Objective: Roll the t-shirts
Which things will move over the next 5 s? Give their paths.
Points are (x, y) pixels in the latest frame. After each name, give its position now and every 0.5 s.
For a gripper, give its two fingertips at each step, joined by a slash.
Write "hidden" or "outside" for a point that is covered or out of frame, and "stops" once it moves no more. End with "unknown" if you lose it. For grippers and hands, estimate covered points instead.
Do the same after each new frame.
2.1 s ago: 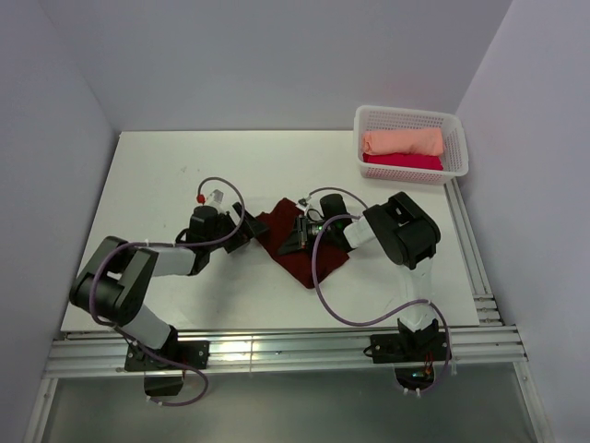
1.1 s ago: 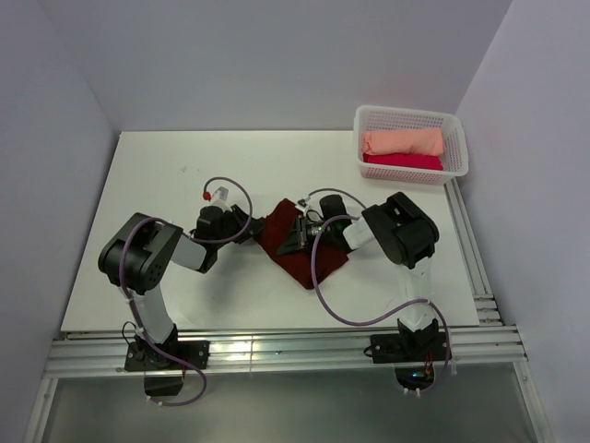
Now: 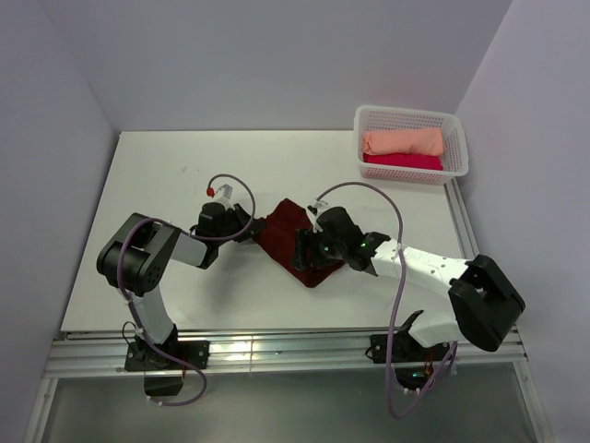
robot's right gripper: (291, 263)/(310, 259) (300, 277)/(301, 276) (299, 284)/(299, 284) (298, 288)/(298, 288) (295, 286)/(298, 290) (309, 282)/(315, 286) (318, 277)/(329, 279) (286, 265)/(300, 260) (259, 277)/(283, 259) (269, 275)/(287, 257) (278, 265)/(293, 249)

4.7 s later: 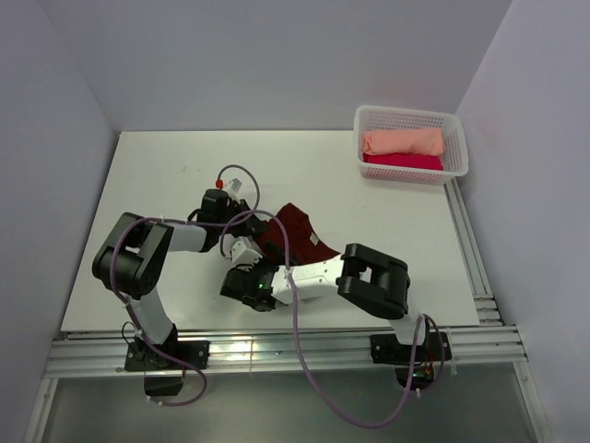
robot's left gripper: (265, 229)/(267, 228) (266, 230)/(267, 229) (265, 231)/(267, 230) (267, 231)/(268, 231) (256, 233)/(268, 227) (251, 231)/(264, 225) (250, 239)/(267, 234) (252, 235)/(268, 230) (261, 227)/(269, 224) (265, 226)/(270, 224) (269, 224)/(274, 222)
robot's right gripper: (272, 269)/(289, 252) (280, 261)/(293, 247) (282, 260)/(295, 247) (289, 260)/(290, 259) (285, 263)/(289, 261) (279, 261)/(282, 260) (279, 263)/(281, 263) (279, 262)/(281, 263) (279, 262)/(281, 263) (280, 261)/(285, 263) (292, 256)/(303, 255)

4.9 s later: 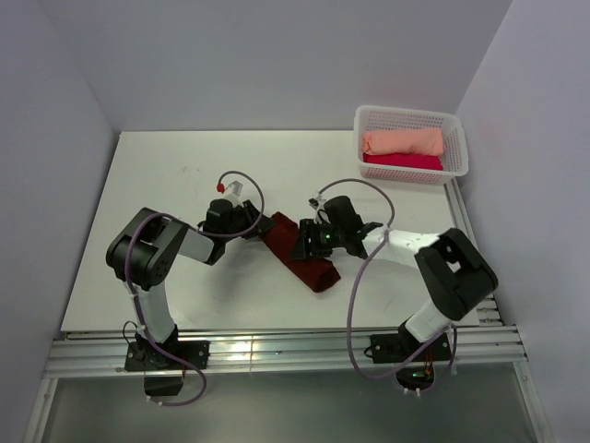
dark red t-shirt: (300, 252) (297, 255) (295, 259) (291, 262) (286, 263) (285, 265) (288, 263) stops
robot's left gripper: (269, 224)/(274, 222) (269, 224)/(274, 222) (269, 224)/(274, 223) (269, 227)/(273, 225) (255, 235)/(259, 233) (245, 248)/(250, 245) (248, 246)/(253, 243) (250, 243)/(255, 240) (249, 245)/(255, 242) (230, 251)/(246, 243) (226, 255)/(243, 244)
robot's right gripper: (289, 257)/(300, 256) (297, 270)/(312, 265) (298, 282)/(302, 280) (297, 289)/(298, 289) (304, 285)/(305, 286) (309, 279)/(321, 280) (321, 277)/(336, 280) (317, 268)/(328, 272) (326, 267)/(326, 267) stops

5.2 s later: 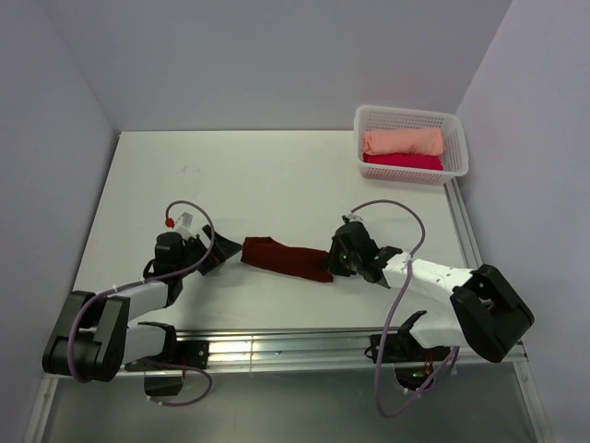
dark red t-shirt: (287, 259) (285, 258) (284, 258) (283, 258) (283, 258) (284, 256) (287, 248) (289, 240) (309, 200) (330, 157) (349, 139)
robot's left gripper: (225, 257)/(241, 246) (230, 258)/(244, 248) (236, 250)/(251, 241) (235, 251)/(252, 240) (235, 254)/(252, 243) (247, 252)/(253, 249) (252, 249)/(252, 249) (251, 230)/(251, 230) (268, 186)/(268, 186) (305, 135)/(305, 135) (332, 131)/(332, 131)
robot's right gripper: (324, 268)/(325, 268) (322, 267)/(323, 267) (321, 266)/(322, 267) (321, 266)/(322, 266) (321, 266)/(322, 266) (319, 265)/(320, 265) (323, 263)/(324, 263) (328, 242)/(329, 243) (343, 198)/(344, 198) (364, 144)/(365, 145) (376, 144)/(377, 145)

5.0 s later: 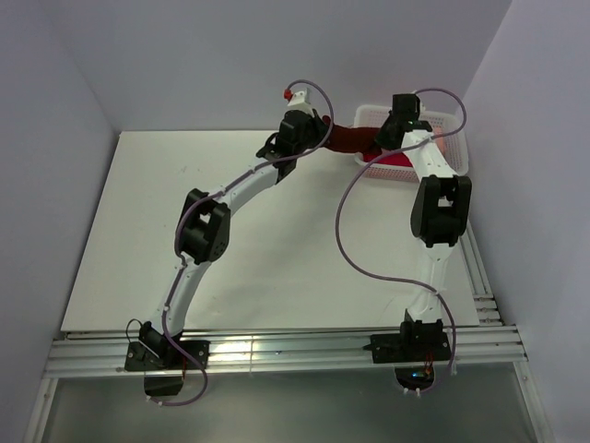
dark red t-shirt: (350, 139) (337, 160) (301, 183) (326, 186) (338, 191) (343, 193) (346, 194) stops
white plastic basket: (410, 145) (388, 154) (344, 182) (345, 182) (347, 181) (348, 181) stops
rolled pink t-shirt: (404, 141) (379, 148) (334, 177) (335, 176) (337, 175) (338, 174) (339, 174) stops
rolled bright red t-shirt: (402, 160) (382, 172) (340, 204) (340, 204) (342, 203) (342, 203) (345, 203) stops
robot's left gripper: (332, 131)/(332, 131) (326, 147)/(326, 147) (286, 158)/(286, 158) (297, 177)/(297, 177) (313, 195)/(313, 195) (310, 198)/(310, 198) (315, 199)/(315, 199) (310, 201)/(321, 197) (306, 194)/(324, 188) (314, 190)/(323, 188) (339, 189)/(346, 188)
robot's right gripper: (376, 144)/(377, 145) (356, 168)/(357, 169) (318, 198)/(319, 199) (357, 184)/(358, 184) (370, 184)/(371, 184) (372, 186)/(373, 187) (377, 186)/(386, 190) (393, 169)/(403, 174) (380, 181)/(380, 181) (366, 185)/(366, 185) (363, 184)/(363, 184)

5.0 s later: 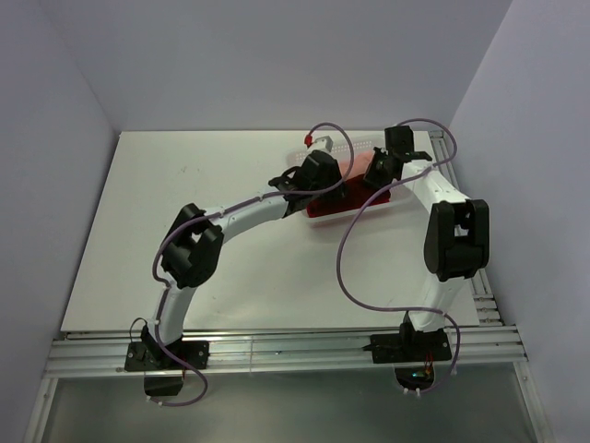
dark red t-shirt: (348, 194) (347, 194) (348, 194) (349, 196) (348, 195) (347, 196) (348, 195) (356, 188) (378, 172) (397, 160) (397, 160)
white plastic basket: (351, 179) (351, 179) (351, 179) (350, 179) (350, 179) (350, 179) (349, 179) (357, 174) (376, 161) (393, 150) (393, 150)
rolled pink t-shirt: (342, 171) (342, 171) (342, 171) (343, 172) (343, 172) (340, 173) (339, 173) (345, 168) (364, 155) (382, 144) (382, 144)
robot's left gripper: (339, 190)/(346, 189) (329, 187)/(334, 186) (337, 192)/(342, 192) (337, 197)/(342, 197) (333, 194)/(349, 197) (307, 177)/(326, 177) (237, 202)/(263, 193) (215, 210)/(242, 200) (214, 220)/(241, 209) (210, 222)/(236, 212) (201, 243)/(224, 234)
robot's right gripper: (363, 183)/(363, 183) (368, 181)/(368, 181) (375, 177)/(375, 177) (381, 184)/(381, 184) (385, 177)/(390, 181) (380, 163)/(396, 173) (304, 197)/(324, 199) (274, 226)/(295, 225) (318, 185)/(338, 191) (322, 185)/(345, 184) (349, 237)/(372, 236)

